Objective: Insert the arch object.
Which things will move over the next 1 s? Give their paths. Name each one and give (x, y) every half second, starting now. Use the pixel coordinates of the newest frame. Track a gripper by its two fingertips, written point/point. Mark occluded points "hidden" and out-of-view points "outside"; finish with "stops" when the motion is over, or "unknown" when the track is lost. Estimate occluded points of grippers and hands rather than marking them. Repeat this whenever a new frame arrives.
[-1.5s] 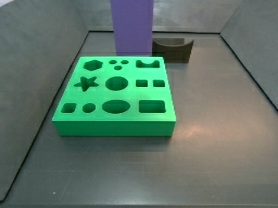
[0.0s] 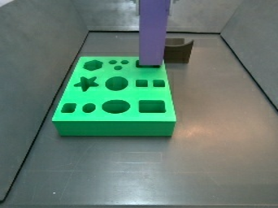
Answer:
purple arch block: (153, 31) (152, 33) (149, 40)
robot gripper: (138, 15)/(169, 15) (137, 18)/(168, 19) (135, 31)/(165, 32)

